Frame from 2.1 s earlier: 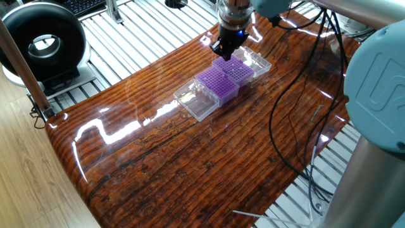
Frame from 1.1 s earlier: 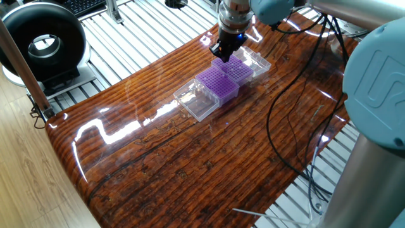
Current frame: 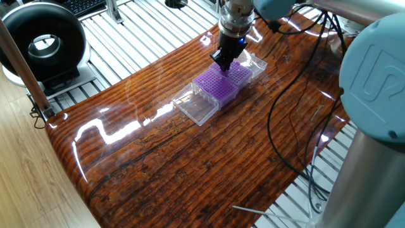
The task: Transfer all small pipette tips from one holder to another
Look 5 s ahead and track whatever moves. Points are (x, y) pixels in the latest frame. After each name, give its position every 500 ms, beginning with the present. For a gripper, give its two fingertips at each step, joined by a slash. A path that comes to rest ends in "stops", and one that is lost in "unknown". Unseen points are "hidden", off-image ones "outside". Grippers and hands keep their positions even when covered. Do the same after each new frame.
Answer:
gripper: (222, 70)/(226, 68) (221, 70)/(226, 68) (213, 72)/(219, 70) (205, 75)/(211, 73) (201, 78)/(208, 76) (199, 79)/(206, 77) (198, 81)/(205, 79) (199, 83)/(205, 81) (200, 84)/(206, 82) (205, 83)/(205, 83) (205, 82)/(206, 82)

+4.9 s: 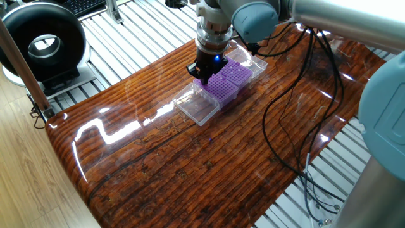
small clear pipette tip: hidden hidden hidden (211, 78) (213, 77) (213, 77) (213, 77) (195, 105) (144, 191) stops
gripper: (205, 82)/(205, 82) (207, 80)/(207, 80) (208, 78)/(208, 78) (210, 74)/(211, 74) (213, 70)/(214, 70) (219, 63)/(219, 63) (223, 57)/(223, 57) (222, 61)/(224, 60) (217, 73)/(223, 69) (224, 82)/(229, 76) (227, 80)/(230, 73)

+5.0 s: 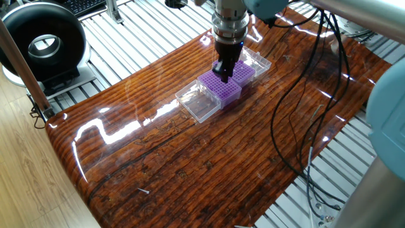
gripper: (223, 82)/(229, 76) (227, 80)/(230, 73) (225, 77)/(226, 69) (219, 75)/(219, 65) (217, 75)/(215, 65) (215, 77)/(213, 68) (218, 81)/(217, 72) (221, 84)/(219, 74) (224, 85)/(222, 75) stops

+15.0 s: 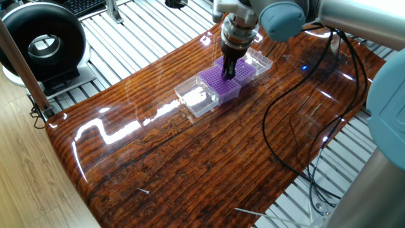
gripper: (224, 75)/(224, 75) (224, 73)/(225, 73) (224, 70)/(224, 70) (224, 66)/(225, 66) (226, 63)/(226, 62) (229, 60)/(229, 59) (231, 58)/(231, 58) (231, 59)/(231, 59) (229, 61)/(229, 61) (228, 63)/(228, 62) (229, 70)/(232, 64)

